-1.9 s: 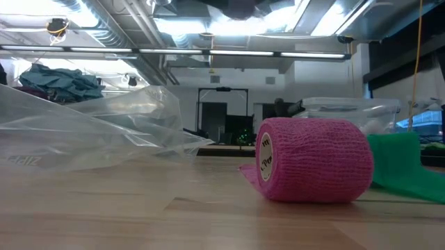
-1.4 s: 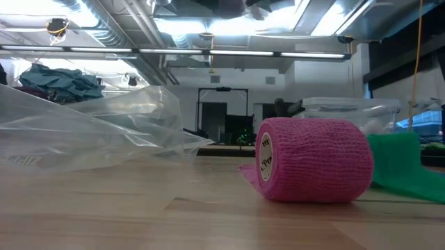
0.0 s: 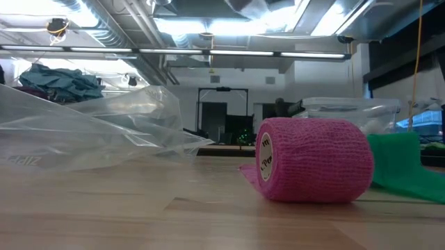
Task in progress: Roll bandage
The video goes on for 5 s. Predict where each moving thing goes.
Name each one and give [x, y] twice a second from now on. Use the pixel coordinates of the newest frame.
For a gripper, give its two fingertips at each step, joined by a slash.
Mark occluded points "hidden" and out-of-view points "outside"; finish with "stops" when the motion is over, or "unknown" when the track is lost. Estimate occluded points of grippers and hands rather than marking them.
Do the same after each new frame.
purple bandage roll: [238, 1] [225, 3] [215, 14] [209, 26] [208, 27] [205, 25] [191, 23] [180, 17] [185, 16] [196, 25] [217, 43]
small clear zip bag: [246, 1] [222, 3] [213, 9] [216, 14] [216, 15] [213, 13] [200, 10] [189, 7] [191, 8] [199, 13] [213, 24]

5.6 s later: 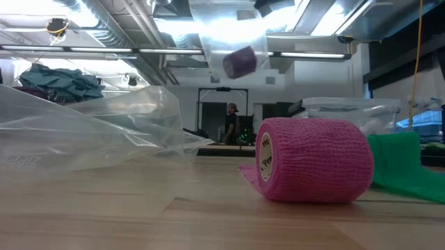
purple bandage roll: [240, 62] [243, 65] [258, 59] [292, 35] [280, 54] [241, 110] [245, 113] [246, 114] [251, 113] [264, 110] [300, 95]
small clear zip bag: [229, 37] [237, 39] [254, 34] [286, 15] [278, 33] [238, 84] [240, 85] [239, 85] [241, 86] [249, 86] [280, 74]
robot's left gripper: outside outside outside outside outside [256, 7]/[263, 0] [264, 38]/[271, 35] [263, 43]/[268, 41] [263, 45]/[265, 45] [263, 45]/[263, 45] [261, 47]/[261, 47]
robot's right gripper: [257, 9]/[257, 9] [257, 7]/[257, 7] [259, 4]/[259, 4] outside [294, 3]/[294, 3] [262, 51]/[262, 51] [263, 54]/[263, 54] [263, 55]/[263, 55] [263, 53]/[263, 53] [271, 45]/[271, 45] [290, 28]/[290, 28]

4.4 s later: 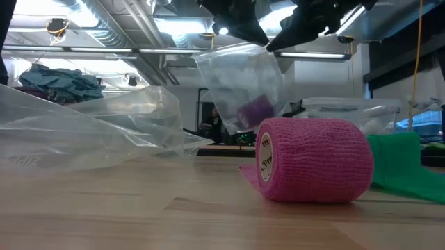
purple bandage roll: [255, 112] [294, 99] [313, 87] [318, 85] [323, 78] [310, 73] [284, 70] [241, 69] [198, 68] [154, 76] [110, 90]
small clear zip bag: [242, 87] [274, 76] [293, 68] [300, 65] [307, 60] [299, 52] [277, 45] [238, 48] [199, 51] [156, 59] [112, 71]
robot's left gripper: [262, 45]/[263, 45] [261, 46]/[262, 46] [261, 48]/[261, 48] [260, 49]/[261, 49] [261, 48]/[262, 48] [269, 33]/[276, 30] [274, 25]/[277, 25] [269, 15]/[269, 15] [214, 26]/[214, 26] [144, 40]/[144, 40] [109, 48]/[109, 48]
robot's right gripper: [268, 47]/[268, 47] [287, 32]/[287, 32] [298, 19]/[298, 19] [308, 22]/[308, 22] [311, 7]/[311, 7] [309, 11]/[309, 11] [300, 2]/[300, 2] outside outside stops

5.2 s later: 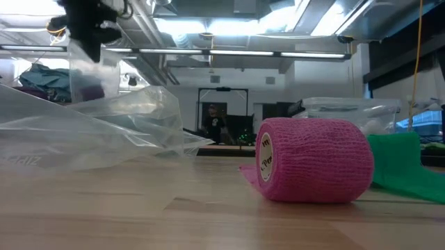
small clear zip bag: [95, 75] [90, 95] [87, 112] [87, 117] hidden hidden hidden hidden hidden hidden hidden
robot's left gripper: [100, 61]/[100, 61] [100, 96]/[100, 96] [89, 102]/[89, 102] [80, 98]/[88, 102] [97, 55]/[108, 55] [71, 18]/[75, 7] [92, 31]/[90, 17] [117, 55]/[112, 42] [123, 69]/[118, 57] [126, 78]/[121, 69] [127, 92]/[125, 82]
robot's right gripper: outside outside outside outside outside outside [303, 40]/[302, 41] [311, 69]/[308, 71] [317, 86]/[314, 87] [328, 119]/[326, 117] [331, 127]/[330, 124]

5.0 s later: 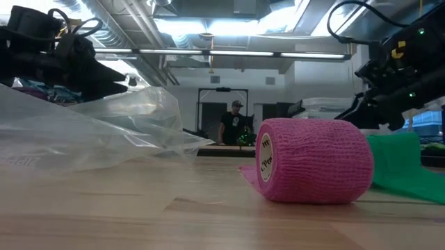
robot's left gripper: [127, 92]/[125, 82] [127, 88]/[124, 78] [120, 59]/[109, 47] [116, 56]/[104, 42] [116, 56]/[104, 43] [117, 56]/[104, 43] [117, 56]/[104, 43] [117, 56]/[104, 43] [117, 56]/[104, 43] [117, 55]/[104, 43] [117, 50]/[104, 50]
robot's right gripper: [331, 127]/[330, 124] [333, 126]/[332, 124] [335, 104]/[334, 103] [339, 71]/[339, 73] [342, 64]/[342, 67] [342, 70]/[341, 72] stops

